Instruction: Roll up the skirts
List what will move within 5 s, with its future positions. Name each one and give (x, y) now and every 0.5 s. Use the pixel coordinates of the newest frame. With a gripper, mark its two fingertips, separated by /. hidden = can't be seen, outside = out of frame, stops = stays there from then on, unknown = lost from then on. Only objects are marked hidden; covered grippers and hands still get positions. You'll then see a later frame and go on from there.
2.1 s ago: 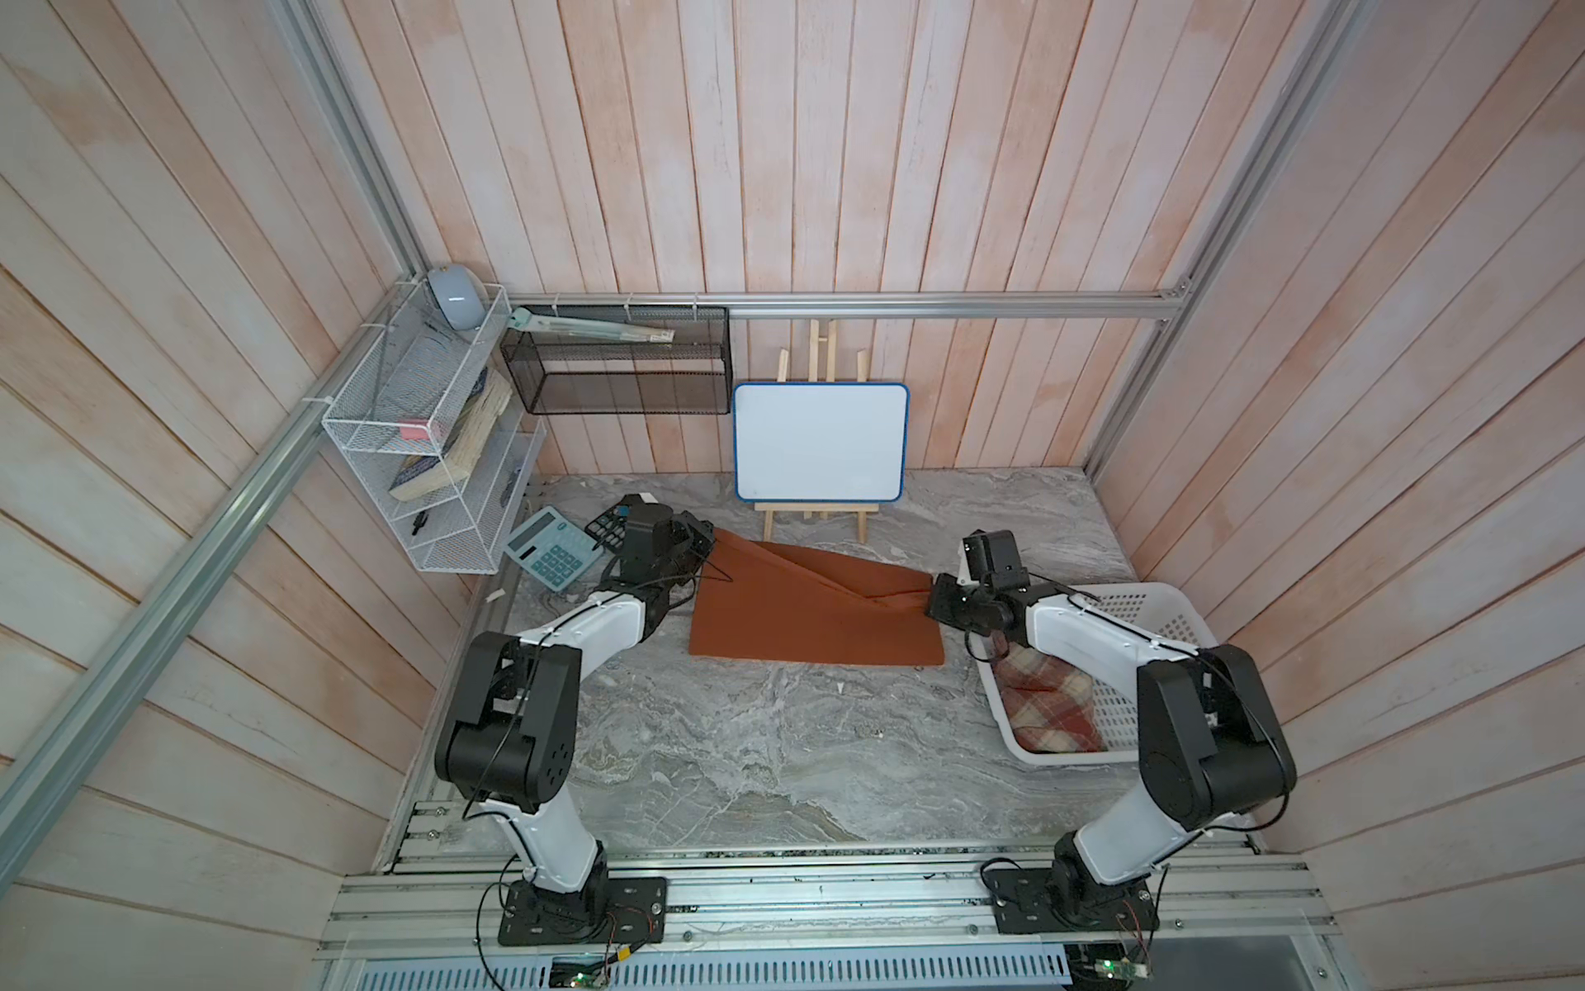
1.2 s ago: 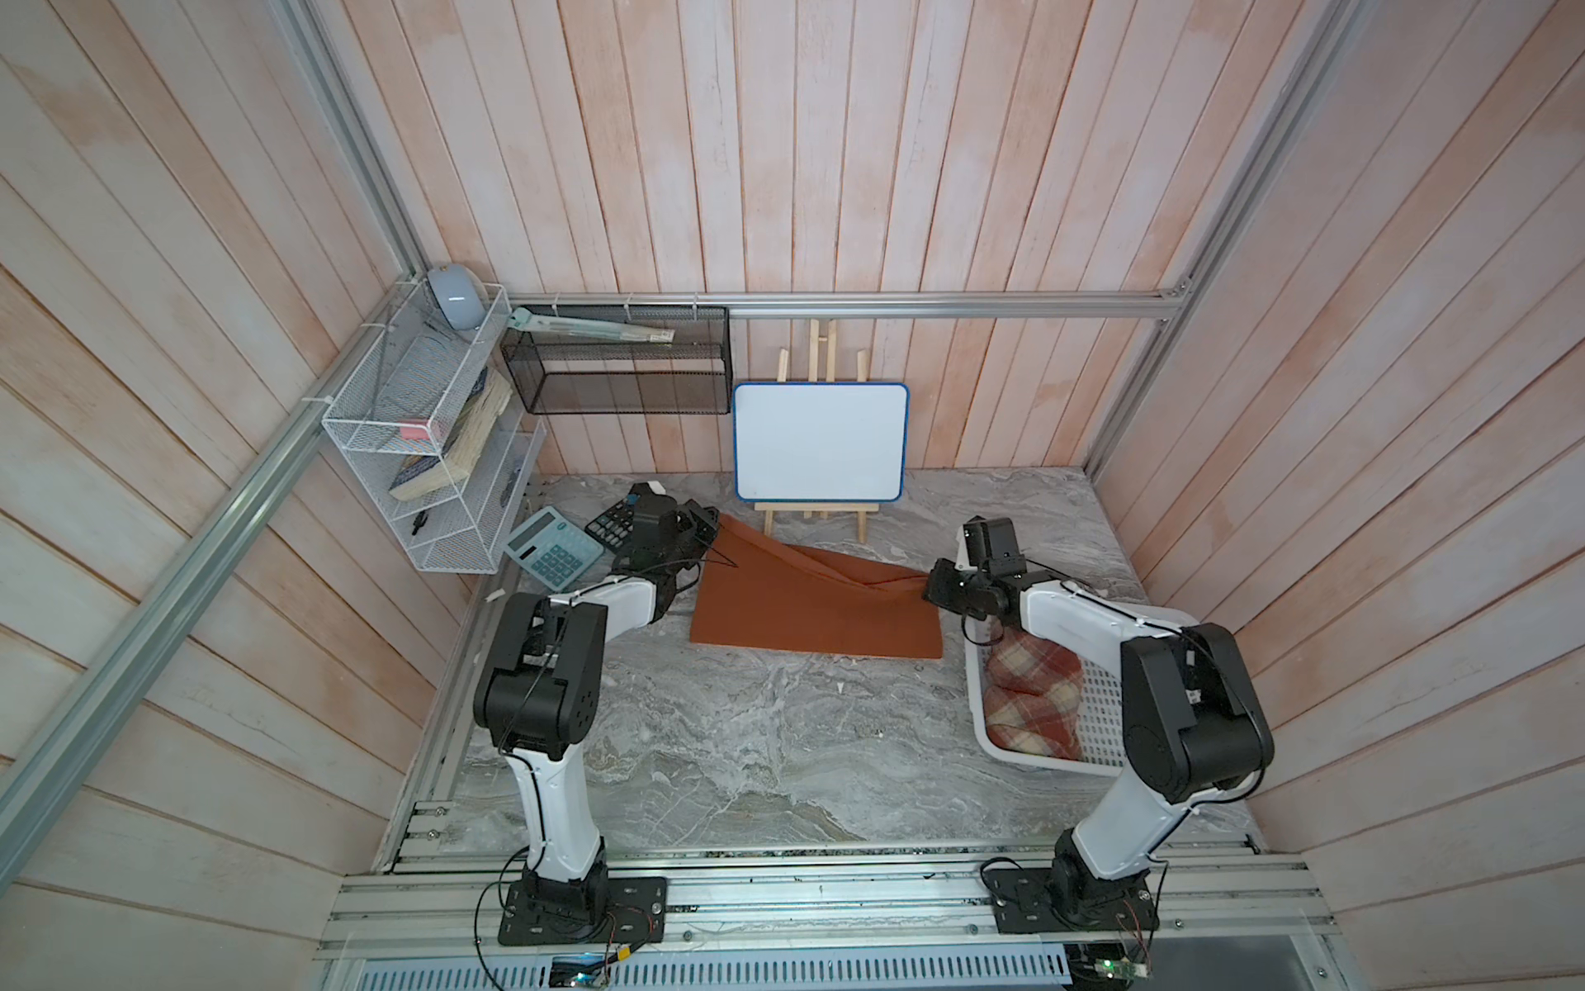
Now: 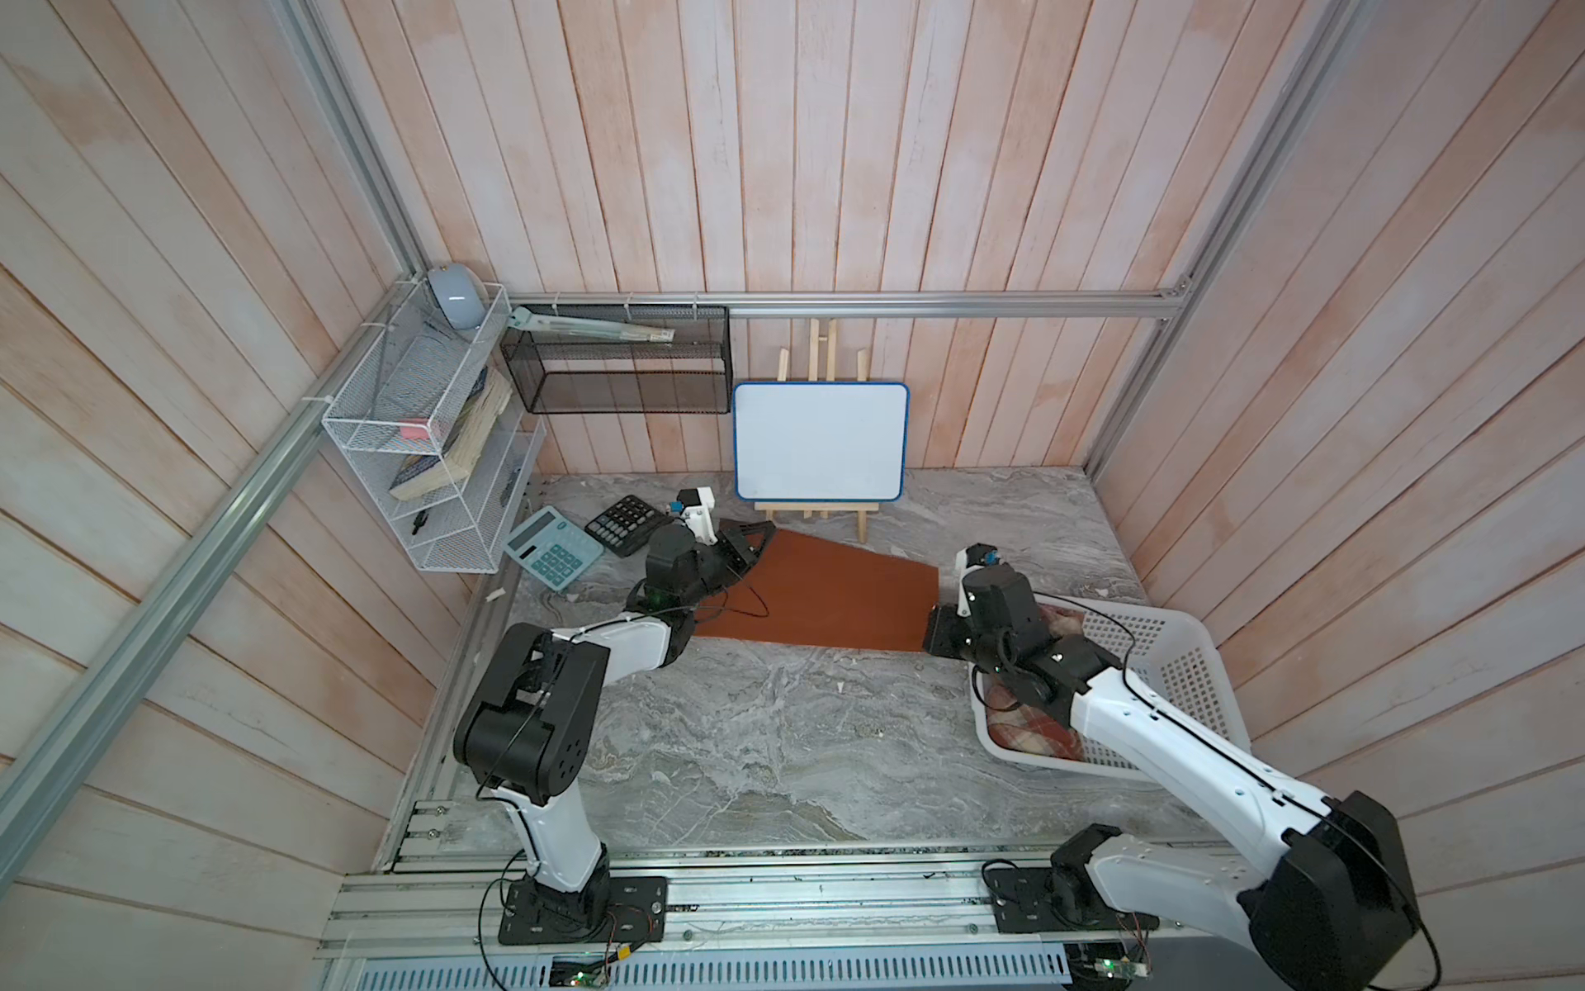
rust-orange skirt: (807, 590) (807, 590) (807, 590) (807, 590) (805, 592) (802, 593) (802, 596) (797, 603) (777, 631) (758, 677) (763, 684)
white plastic basket: (1105, 686) (1119, 679) (1147, 676) stops
red plaid skirt: (1035, 681) (1048, 674) (1075, 674) stops
robot's left gripper: (771, 525)/(771, 525) (782, 565)/(782, 565) (767, 572)/(767, 572) (740, 572)/(740, 572) (699, 619)/(707, 603) (695, 661)/(706, 638) (694, 641)/(702, 622) (694, 631)/(694, 630) (669, 657)/(669, 656) (640, 724)/(641, 723) (639, 759)/(658, 723)
robot's right gripper: (930, 618)/(931, 618) (931, 696)/(932, 696) (923, 645)/(923, 645) (842, 587)/(843, 587) (832, 602)/(833, 602) (831, 603)/(831, 602) (831, 606)/(832, 606) (830, 611)/(831, 611) (818, 673)/(819, 673) (819, 692)/(820, 692) (865, 644)/(866, 644)

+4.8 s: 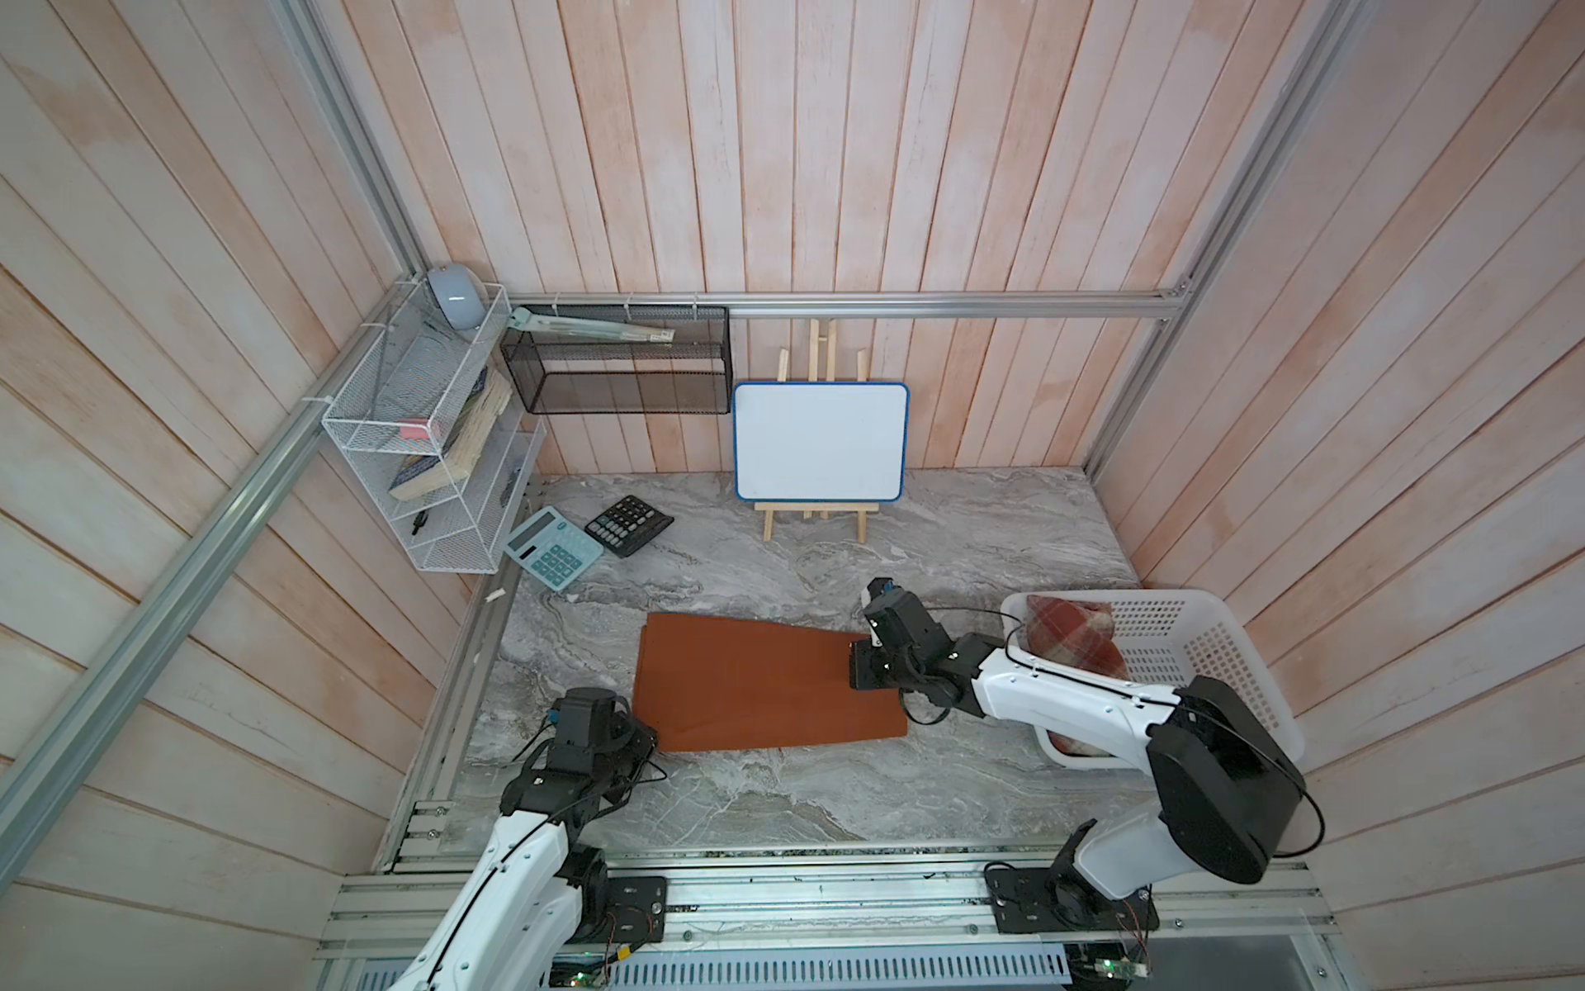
robot's left gripper: (646, 747)/(654, 732) (626, 711)/(655, 662) (644, 677)/(668, 635) (771, 688)/(771, 688) (716, 691)/(716, 691) (693, 689)/(693, 689) (691, 642)/(694, 638) (741, 649)/(743, 647) (745, 660)/(746, 659) (749, 660)/(750, 660) (761, 666)/(761, 666)
robot's right gripper: (854, 659)/(855, 659) (871, 636)/(885, 636) (887, 647)/(888, 647) (878, 657)/(878, 657) (880, 660)/(881, 660) (869, 710)/(869, 710) (861, 685)/(872, 684) (885, 734)/(902, 734) (856, 740)/(868, 741) (860, 726)/(861, 726) (819, 718)/(826, 717)

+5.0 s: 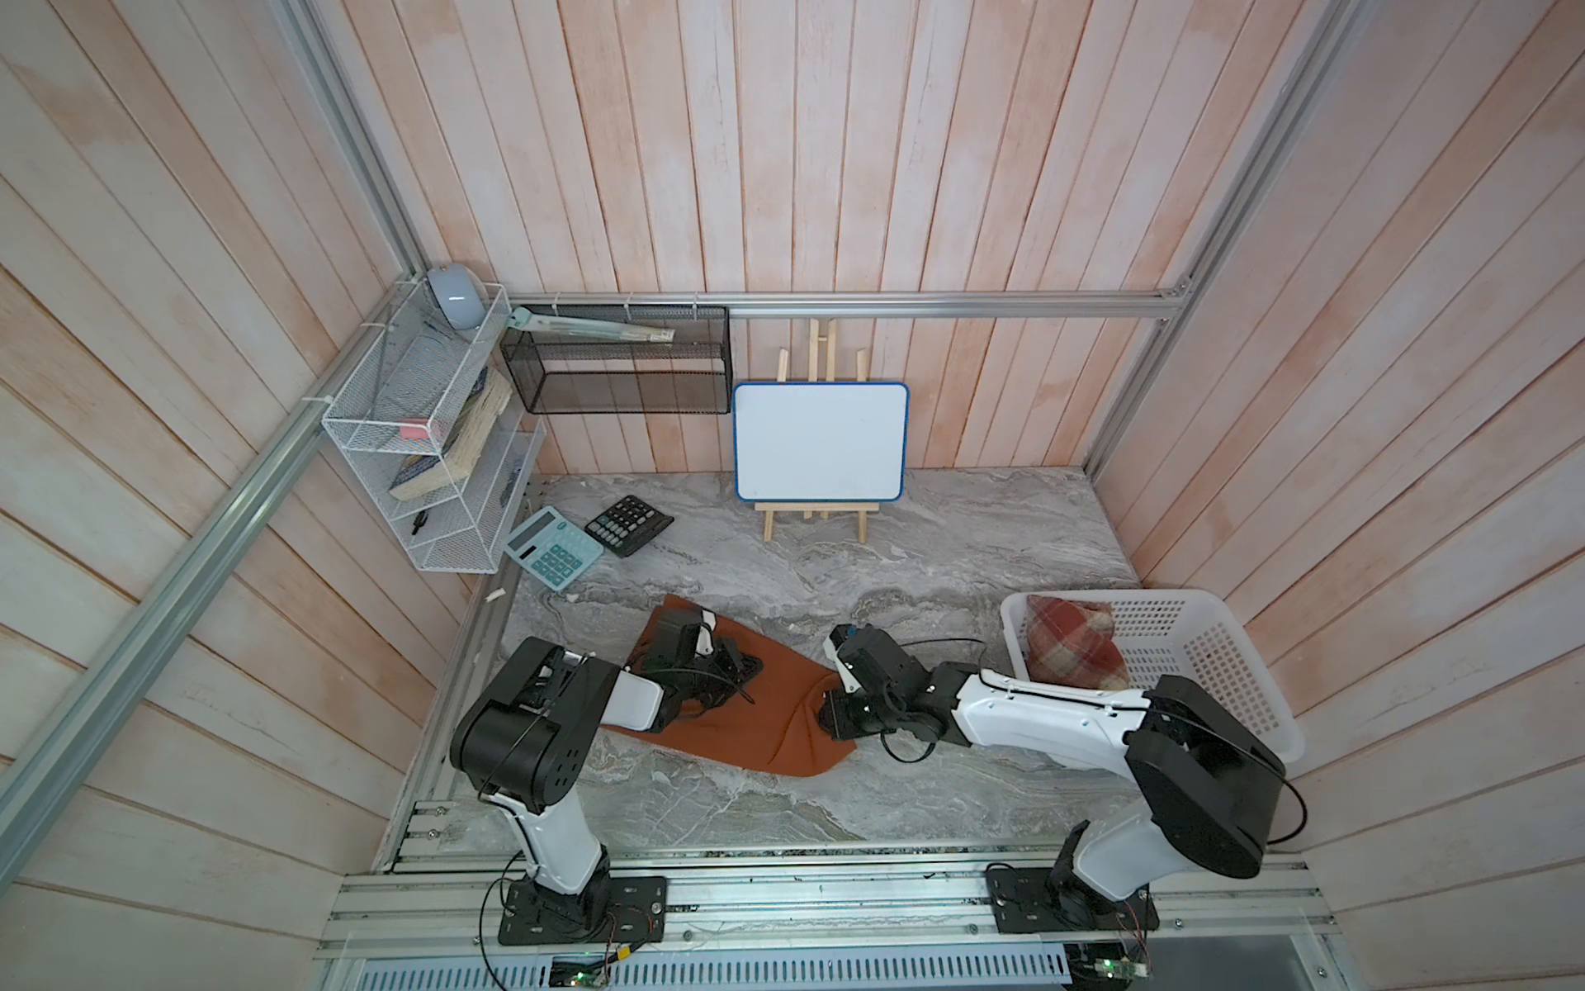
rust-orange skirt: (736, 694) (741, 696) (748, 699) (748, 699) (754, 705) (763, 722) (765, 726) (765, 726) (765, 728) (755, 721) (750, 709)
robot's left gripper: (761, 666)/(761, 666) (760, 671)/(760, 671) (754, 677)/(754, 677) (755, 681)/(755, 681) (756, 684)/(756, 684) (765, 677)/(765, 677) (784, 734)/(784, 734) (791, 733)/(791, 733) stops
robot's right gripper: (819, 718)/(826, 717) (829, 729)/(839, 728) (870, 699)/(906, 697) (854, 696)/(882, 689) (862, 712)/(866, 711) (871, 759)/(875, 759) (869, 774)/(886, 773) (873, 779)/(886, 778) (873, 794)/(875, 794) (841, 763)/(842, 764) (819, 740)/(824, 742)

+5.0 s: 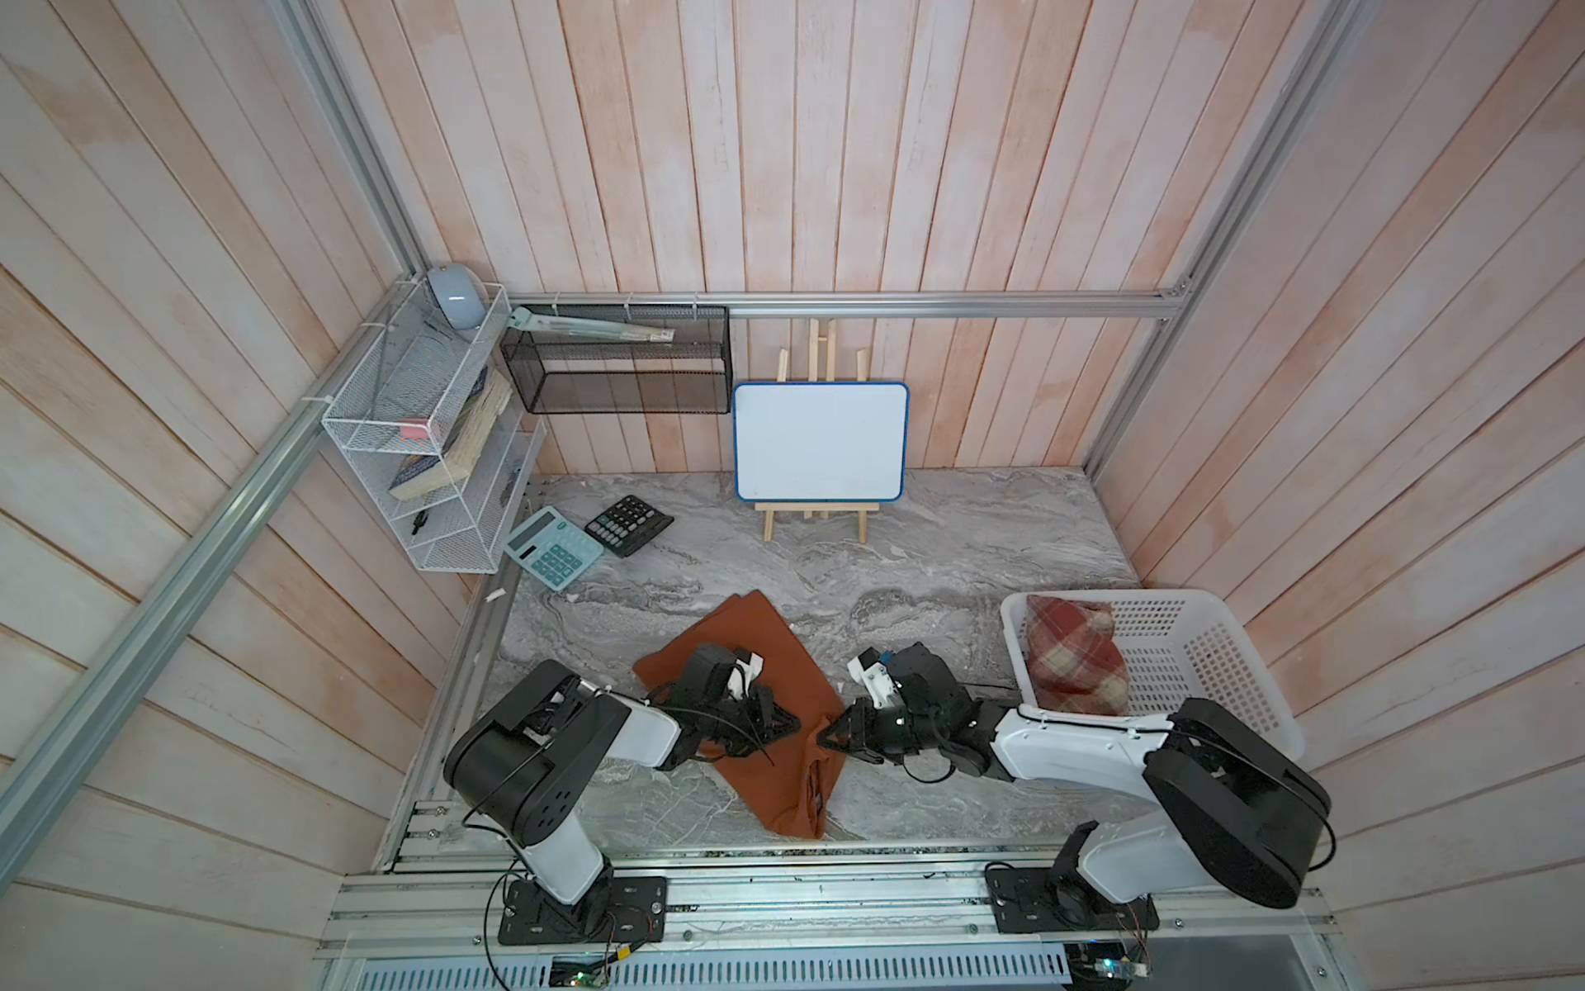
robot's left gripper: (798, 726)/(798, 726) (776, 724)/(778, 723) (786, 728)/(786, 728) (810, 795)/(810, 795) (783, 771)/(783, 771) (782, 761)/(782, 761) (787, 758)/(787, 758) (786, 755)/(786, 755) (780, 690)/(794, 687) (764, 706)/(772, 704) (778, 722)/(784, 721)
robot's right gripper: (819, 740)/(824, 742) (805, 734)/(810, 736) (798, 728)/(808, 733) (796, 725)/(807, 730) (793, 720)/(807, 727) (818, 702)/(837, 708) (818, 764)/(842, 772) (813, 764)/(817, 766) (820, 752)/(822, 753) (860, 768)/(861, 768) (860, 762)/(861, 763)

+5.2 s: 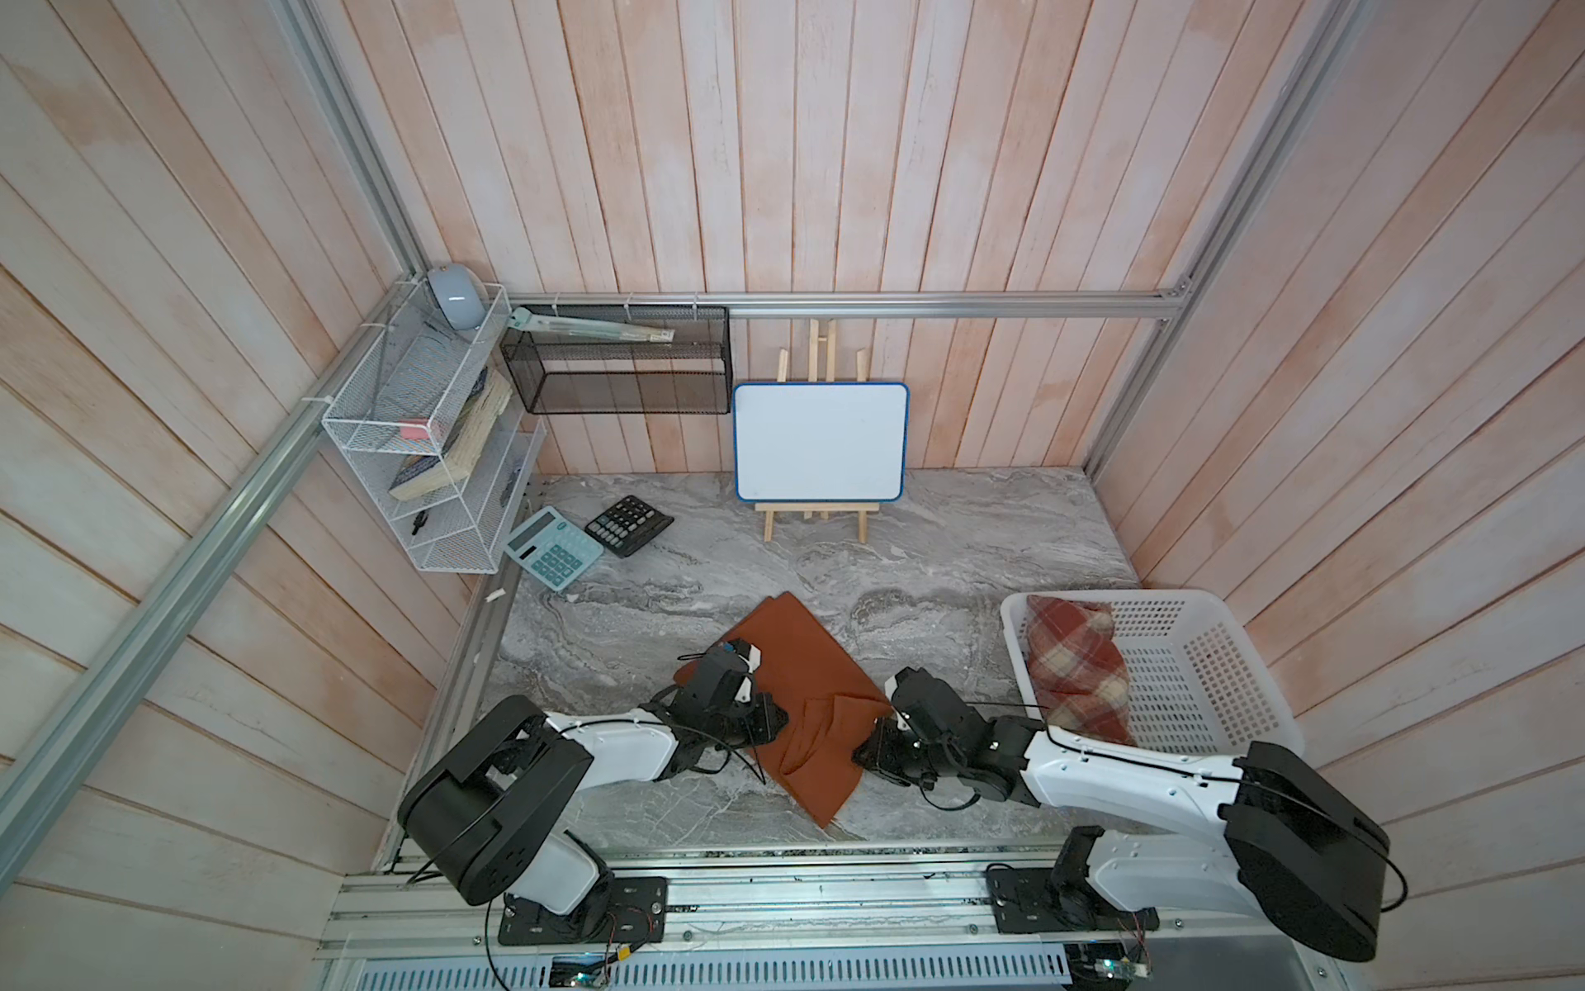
robot's left gripper: (783, 721)/(787, 720) (785, 721)/(788, 720) (785, 724)/(787, 723) (784, 727)/(785, 727) (823, 722)/(823, 722) (821, 776)/(821, 776) (829, 753)/(829, 753) (834, 738)/(834, 738) (815, 726)/(815, 726) (781, 670)/(781, 670) (769, 698)/(769, 698)
robot's right gripper: (854, 755)/(859, 757) (830, 733)/(844, 739) (854, 770)/(881, 781) (844, 770)/(848, 772) (857, 764)/(859, 765) (866, 766)/(868, 767) (865, 766)/(867, 767) (842, 739)/(853, 748) (827, 723)/(831, 726) (825, 723)/(828, 724) (819, 709)/(822, 710)

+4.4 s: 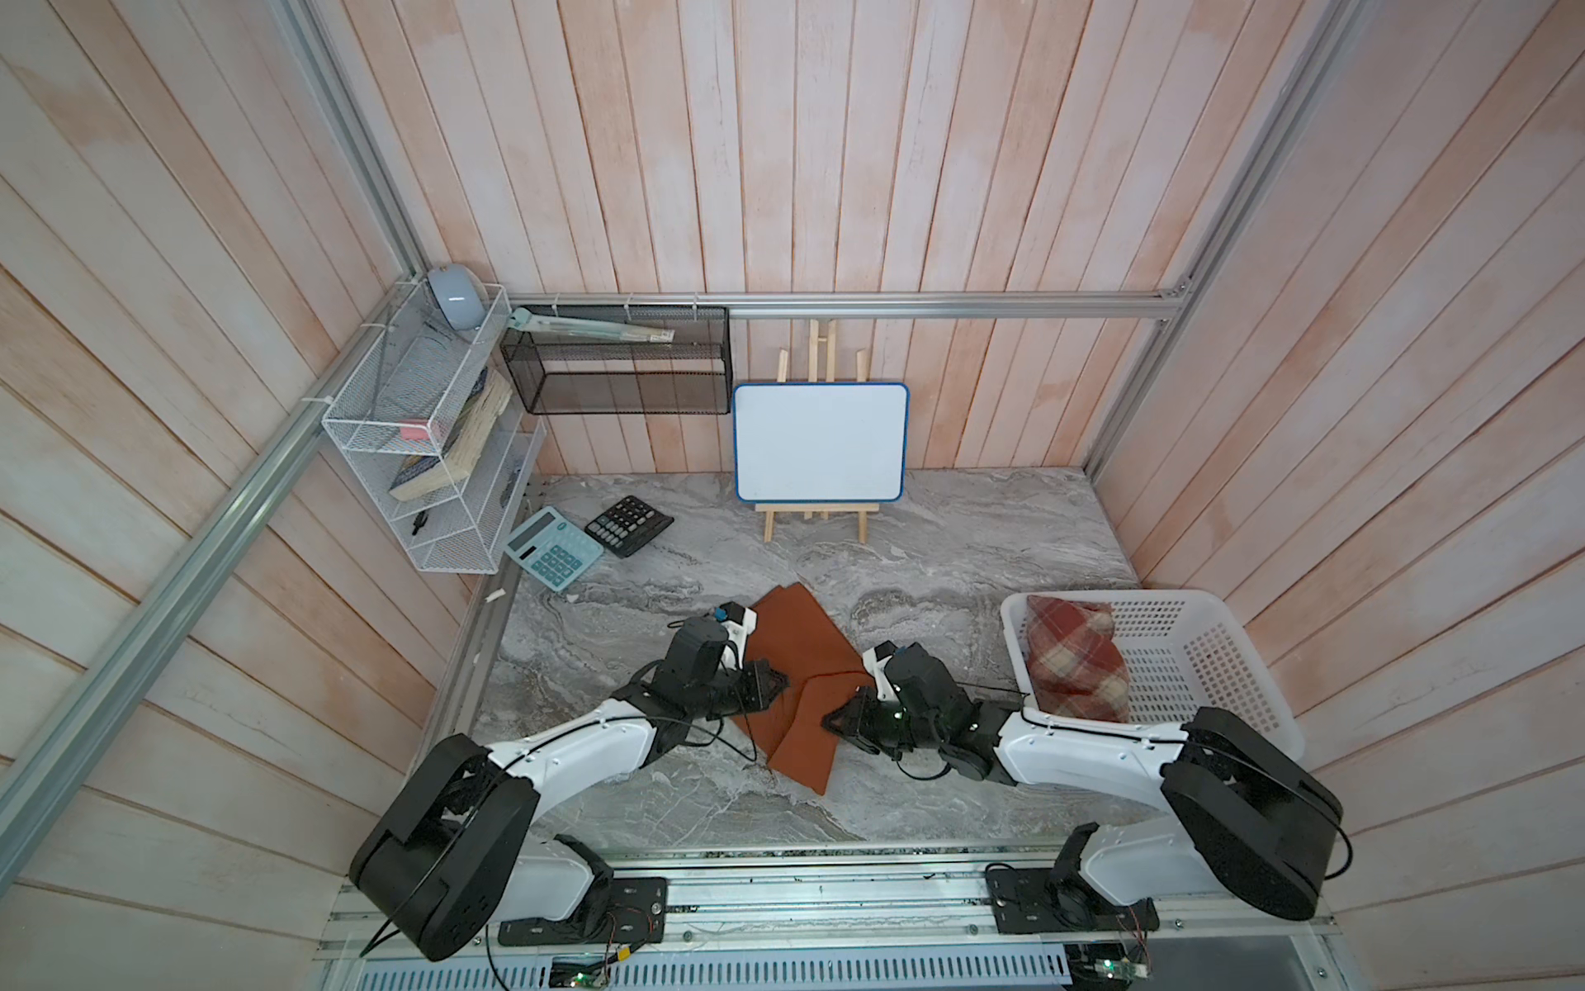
robot's left gripper: (787, 681)/(787, 681) (768, 698)/(768, 698) (775, 697)/(775, 697) (780, 698)/(780, 698) (778, 705)/(778, 705) (766, 690)/(766, 690) (815, 723)/(815, 723) (772, 695)/(772, 695) (763, 688)/(763, 688) stops
robot's right gripper: (825, 722)/(827, 723) (822, 713)/(824, 714) (795, 684)/(810, 691) (779, 680)/(796, 689) (767, 675)/(783, 685) (759, 672)/(775, 683) (759, 672)/(775, 684) (760, 673)/(775, 685) (766, 672)/(781, 684) (812, 666)/(834, 678) (798, 704)/(822, 721)

